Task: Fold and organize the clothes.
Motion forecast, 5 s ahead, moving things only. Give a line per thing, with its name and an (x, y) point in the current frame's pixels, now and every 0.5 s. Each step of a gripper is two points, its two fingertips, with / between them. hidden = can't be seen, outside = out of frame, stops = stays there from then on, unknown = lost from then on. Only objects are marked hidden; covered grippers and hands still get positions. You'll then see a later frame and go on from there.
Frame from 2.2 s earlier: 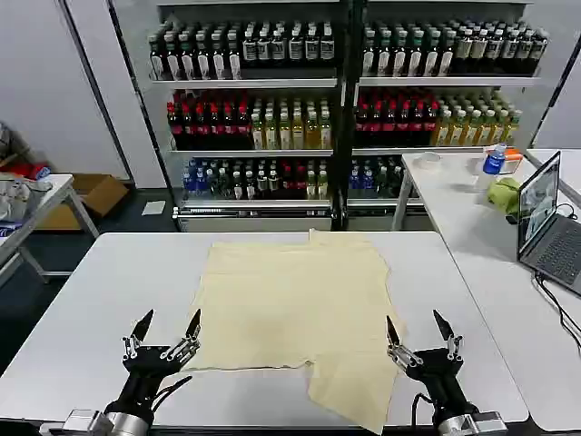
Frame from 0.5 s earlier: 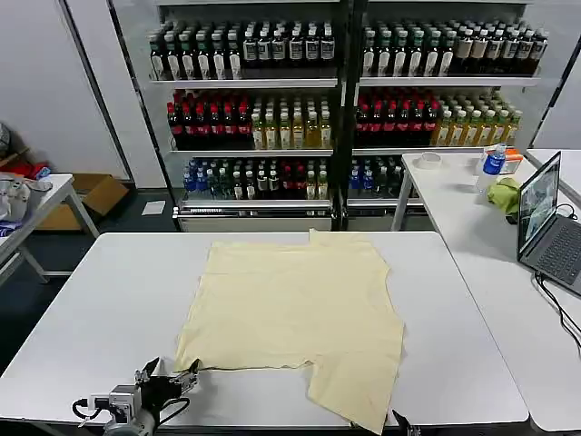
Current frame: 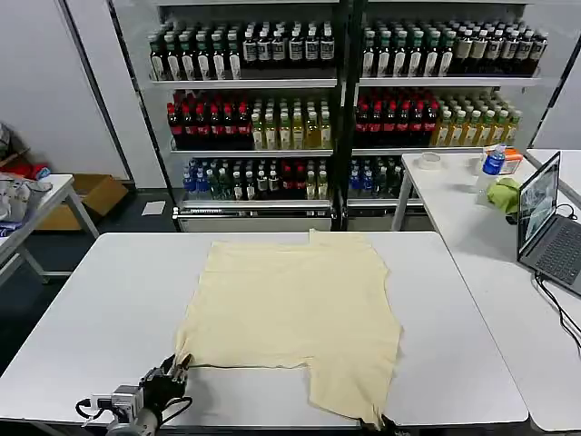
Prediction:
pale yellow T-shirt: (297, 311) (294, 310) (293, 309) (291, 306) (290, 300) (290, 293) (289, 289) stops
robot's left gripper: (183, 358)/(183, 358) (186, 359)/(186, 359) (183, 351)/(183, 351) (175, 337)/(175, 337) (179, 326)/(179, 326) (185, 314)/(185, 314) (189, 301)/(189, 301) (190, 299)/(190, 299) (179, 302)/(207, 299) (175, 314)/(204, 310) (185, 313)/(194, 312)
robot's right gripper: (369, 424)/(369, 424) (374, 416)/(374, 416) (384, 398)/(384, 398) (401, 367)/(401, 367) (401, 328)/(401, 328) (386, 293)/(386, 293) (372, 275)/(372, 275) (361, 259)/(361, 259) (344, 269)/(373, 261) (363, 291)/(393, 284) (376, 322)/(406, 320)

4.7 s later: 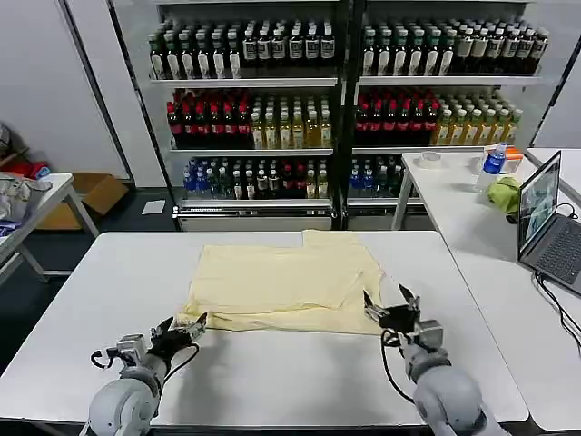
pale yellow T-shirt: (288, 287) (288, 287) (288, 287) (291, 292) (293, 304) (295, 326) (298, 340) stops
robot's left gripper: (176, 317)/(205, 312) (187, 312)/(188, 312) (186, 315)/(187, 315) (188, 316)/(188, 316) (186, 330)/(186, 330) (181, 352)/(182, 352) (161, 369)/(194, 365) (147, 352)/(181, 349) (145, 319)/(179, 317) (161, 295)/(192, 294) (181, 282)/(209, 282)
robot's right gripper: (373, 307)/(404, 303) (383, 327)/(392, 327) (382, 332)/(382, 332) (385, 336)/(385, 336) (399, 351)/(399, 351) (410, 380)/(410, 380) (402, 389)/(439, 382) (413, 354)/(452, 349) (399, 319)/(434, 316) (367, 280)/(397, 277) (356, 263)/(383, 260)

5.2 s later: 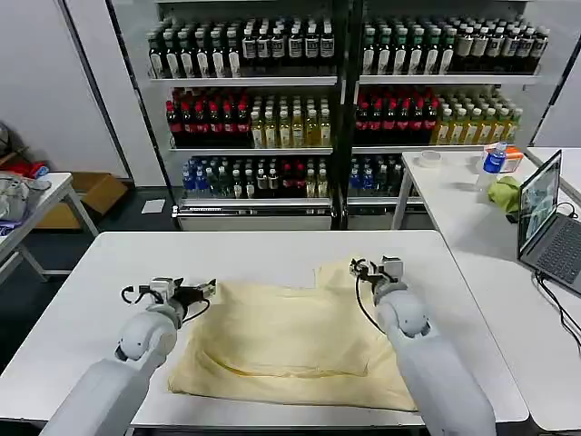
pale yellow T-shirt: (298, 343) (298, 343) (298, 343) (298, 343) (297, 342) (295, 340) (294, 341) (295, 348) (295, 354) (295, 360) (296, 362)
robot's left gripper: (187, 277)/(214, 278) (197, 278)/(224, 279) (214, 282)/(215, 282) (213, 286)/(214, 286) (208, 278)/(209, 278) (201, 272)/(202, 272) (198, 277)/(199, 277) (195, 290)/(196, 291) (195, 309)/(196, 309) (195, 325)/(196, 326) (190, 330)/(195, 330)
robot's right gripper: (353, 260)/(379, 258) (346, 259)/(371, 257) (355, 263)/(355, 263) (355, 263)/(355, 263) (357, 251)/(357, 251) (365, 245)/(365, 245) (377, 256)/(377, 256) (395, 272)/(395, 272) (408, 288)/(408, 288) (406, 313)/(406, 313) (383, 324)/(407, 322)

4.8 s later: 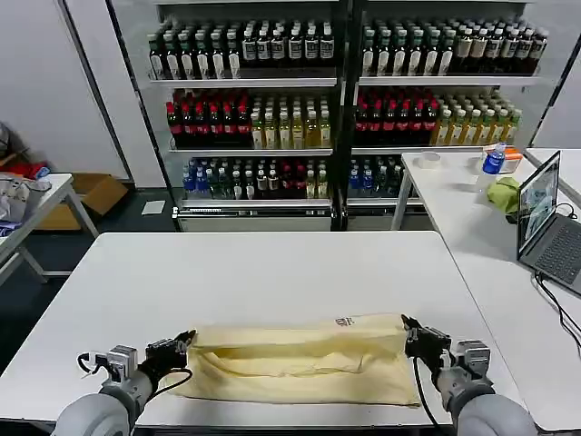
pale yellow T-shirt: (296, 362) (297, 362) (297, 362) (297, 362) (298, 363) (289, 362) (239, 353) (214, 347) (222, 347) (238, 348) (238, 349)
robot's left gripper: (193, 330)/(194, 330) (178, 330)/(208, 333) (174, 332)/(205, 333) (194, 348)/(195, 348) (195, 354)/(196, 354) (196, 351)/(196, 351) (141, 326)/(142, 326) (96, 299)/(96, 298) (166, 299)/(167, 298) (225, 307)/(226, 307) (245, 320)/(267, 308)
robot's right gripper: (401, 320)/(401, 320) (372, 328)/(403, 323) (374, 326)/(406, 322) (380, 323)/(412, 319) (382, 321)/(415, 318) (386, 316)/(419, 313) (390, 311)/(423, 310) (390, 307)/(423, 304) (387, 307)/(420, 304) (385, 307)/(417, 303) (384, 305)/(416, 301)

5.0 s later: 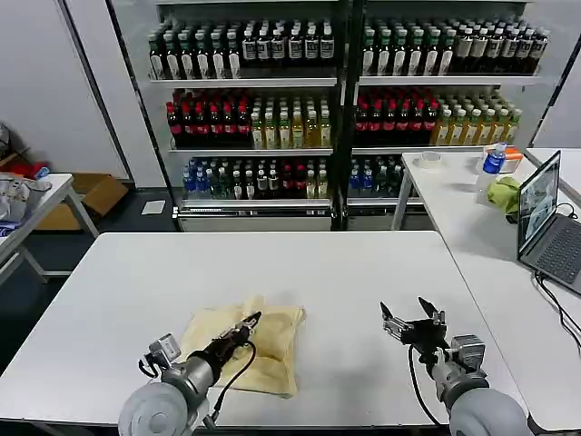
pale yellow T-shirt: (238, 349) (238, 349) (238, 349) (238, 349) (238, 349) (238, 349) (233, 347) (166, 327) (117, 303) (160, 313) (204, 312)
robot's left gripper: (245, 320)/(267, 308) (247, 317)/(269, 306) (200, 321)/(225, 311) (186, 333)/(209, 321) (203, 328)/(203, 328) (203, 330)/(203, 330) (199, 324)/(200, 324) (137, 301)/(137, 301) (90, 256)/(90, 256) (199, 304)/(199, 304) (248, 305)/(249, 305)
robot's right gripper: (384, 305)/(416, 301) (383, 304)/(415, 300) (384, 301)/(416, 297) (383, 301)/(415, 296) (385, 300)/(418, 296) (388, 300)/(420, 296) (389, 297)/(422, 294) (388, 293)/(421, 290) (383, 288)/(415, 285) stops

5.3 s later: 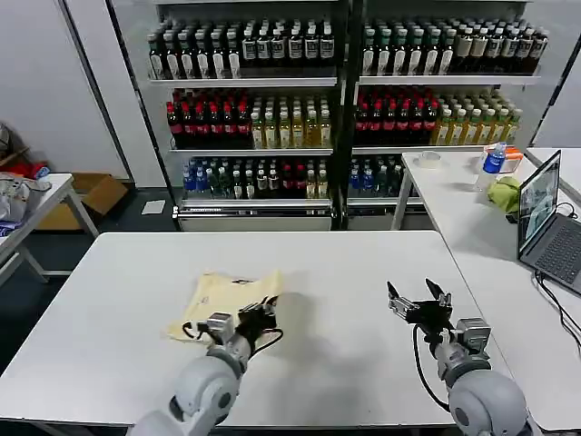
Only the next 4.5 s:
pale yellow T-shirt: (227, 309) (247, 309) (255, 312) (255, 312) (255, 312) (254, 311) (256, 310) (271, 307) (294, 303) (299, 302)
robot's left gripper: (264, 293)/(287, 295) (288, 283)/(315, 281) (232, 271)/(258, 264) (146, 283)/(176, 273) (124, 290)/(155, 278) (115, 291)/(146, 279) (111, 291)/(142, 278) (113, 291)/(144, 278) (118, 290)/(149, 278) (122, 288)/(153, 277)
robot's right gripper: (390, 285)/(423, 282) (390, 280)/(423, 278) (365, 281)/(395, 280) (317, 282)/(341, 288) (290, 290)/(311, 300) (291, 299)/(291, 299) (298, 296)/(298, 296) (314, 295)/(314, 295) (338, 292)/(338, 292) (339, 282)/(363, 288)

